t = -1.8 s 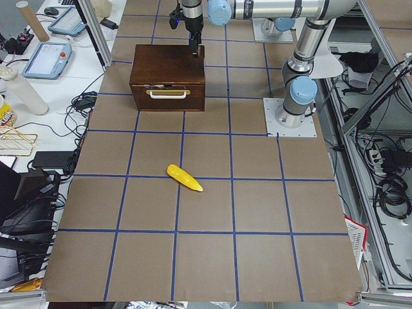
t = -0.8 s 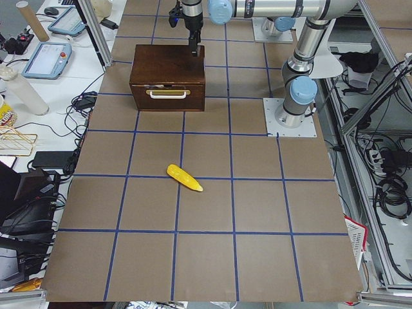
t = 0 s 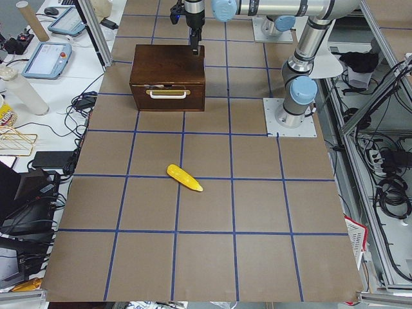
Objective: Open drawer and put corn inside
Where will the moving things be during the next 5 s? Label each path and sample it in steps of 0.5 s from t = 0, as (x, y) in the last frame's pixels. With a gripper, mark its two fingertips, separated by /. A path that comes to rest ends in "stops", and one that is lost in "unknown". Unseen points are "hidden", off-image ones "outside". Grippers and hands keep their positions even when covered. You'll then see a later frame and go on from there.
black robot gripper: (196, 54)/(196, 50) (192, 64)/(192, 60) (187, 74)/(187, 70) (183, 85)/(183, 81) (177, 97)/(177, 93) (172, 110)/(172, 106) (170, 114)/(170, 110) (169, 116)/(169, 112) (167, 117)/(167, 113) stops

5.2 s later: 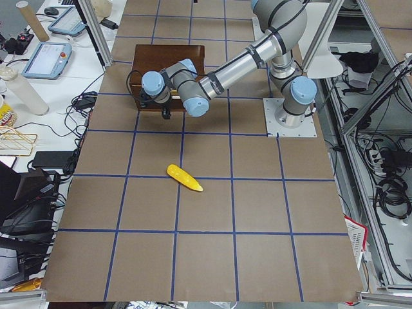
wooden drawer with white handle: (168, 93) (168, 94) (168, 96) (168, 98) (168, 100) (167, 102) (167, 104) stops
black robot gripper: (166, 119)/(166, 115) (165, 121)/(165, 118) (164, 124)/(165, 120) (164, 127)/(164, 123) (163, 131)/(164, 127) (162, 135)/(163, 131) (162, 139)/(163, 135) (162, 143)/(162, 140) (160, 146)/(161, 142) (162, 160)/(165, 155) (166, 180)/(172, 173)

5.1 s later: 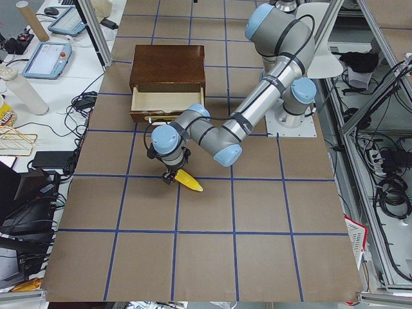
yellow corn cob: (184, 178) (184, 178) (184, 178) (184, 178) (183, 177) (181, 176) (179, 171) (173, 146) (167, 121) (167, 107) (170, 98)
black robot gripper: (167, 184)/(174, 177) (168, 184)/(175, 176) (169, 183)/(176, 175) (170, 182)/(176, 174) (169, 181)/(175, 173) (168, 180)/(174, 173) (167, 173)/(172, 167) (163, 148)/(167, 142) (159, 123)/(163, 117) (161, 109)/(163, 103) (164, 100)/(165, 95)

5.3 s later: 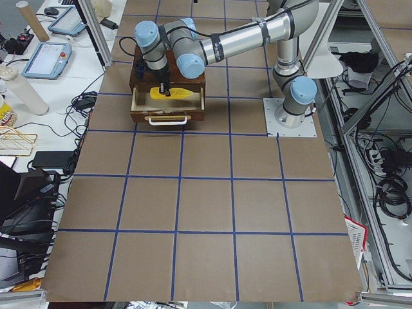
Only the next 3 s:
yellow corn cob: (171, 93) (169, 97) (167, 100) stops
black robot gripper: (165, 96)/(165, 91) (163, 98)/(163, 92) (161, 99)/(161, 94) (161, 96)/(161, 91) (167, 76)/(167, 72) (173, 57)/(173, 53) (182, 47)/(182, 43)

